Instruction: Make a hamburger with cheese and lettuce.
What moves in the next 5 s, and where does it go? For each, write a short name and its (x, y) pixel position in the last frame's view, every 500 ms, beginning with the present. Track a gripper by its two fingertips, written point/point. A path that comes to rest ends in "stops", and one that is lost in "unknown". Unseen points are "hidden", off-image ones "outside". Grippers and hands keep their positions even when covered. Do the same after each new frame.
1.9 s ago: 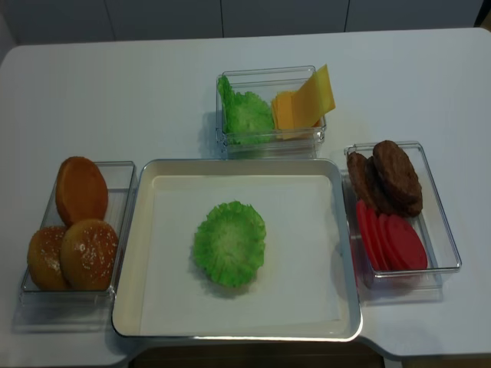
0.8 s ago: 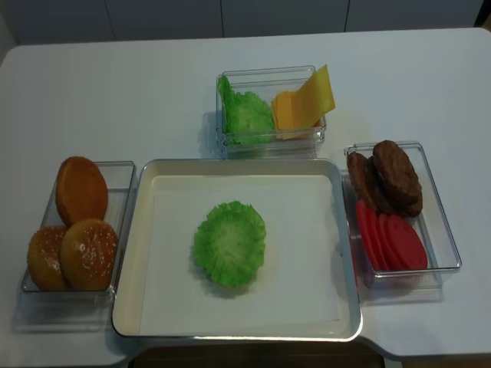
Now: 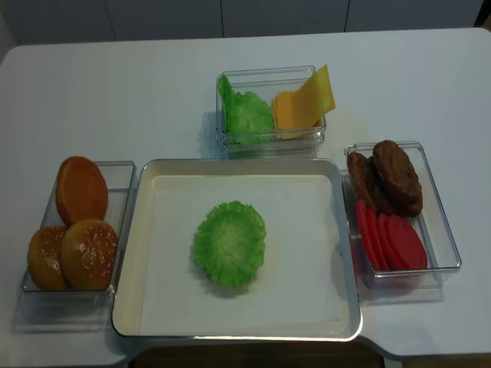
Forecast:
black robot gripper: outside outside outside outside (447, 299)/(449, 281) (389, 270)/(390, 251) (351, 248)/(360, 231) (343, 236)/(371, 223) (336, 225)/(383, 215) (334, 229)/(381, 226) (330, 232)/(377, 228)

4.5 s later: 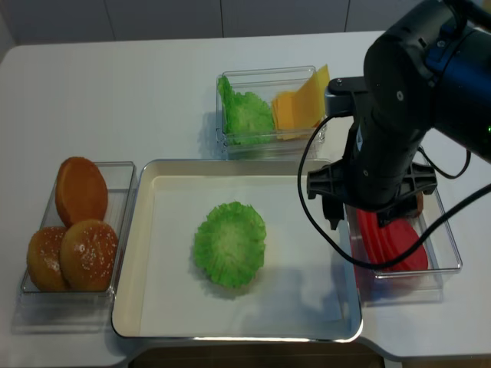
red tomato slice: (367, 234) (367, 234) (367, 234) (367, 234) (367, 234) (366, 234) (357, 228) (351, 218) (348, 209) (303, 206) (279, 206)
black robot gripper: (334, 228)/(381, 225) (331, 232)/(377, 228) (327, 235)/(374, 231) (332, 236)/(372, 232) (343, 234)/(369, 231) (351, 230)/(364, 228) (352, 216)/(357, 215) (350, 203)/(355, 202) (343, 192)/(350, 191) (298, 188)/(304, 187) (273, 189)/(279, 188)

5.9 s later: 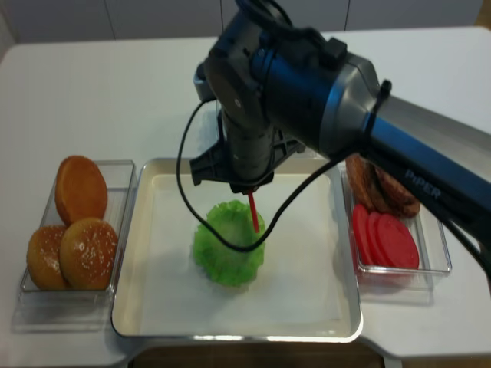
red tomato slice: (252, 209) (252, 214) (252, 219) (248, 228) (248, 230) (246, 231) (243, 232) (238, 234) (227, 242) stops
black robot gripper: (246, 194)/(252, 192) (246, 200)/(252, 198) (245, 206)/(251, 204) (241, 215)/(247, 213) (239, 217)/(245, 215) (234, 221)/(246, 216) (228, 225)/(248, 217) (222, 229)/(249, 218) (217, 233)/(251, 220) (210, 234)/(247, 221) (215, 212)/(253, 195)

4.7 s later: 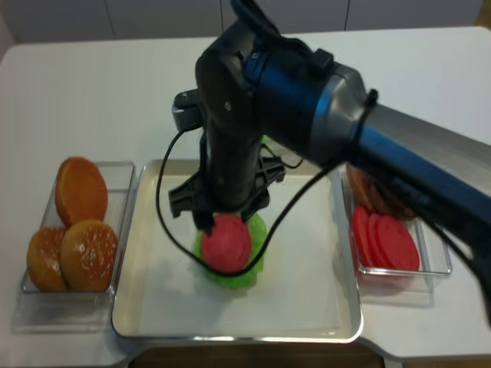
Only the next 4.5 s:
black robot gripper: (208, 235)/(245, 222) (235, 200)/(274, 182) (334, 179)/(363, 162) (440, 227)/(421, 202) (480, 294)/(476, 273) outside outside outside outside outside

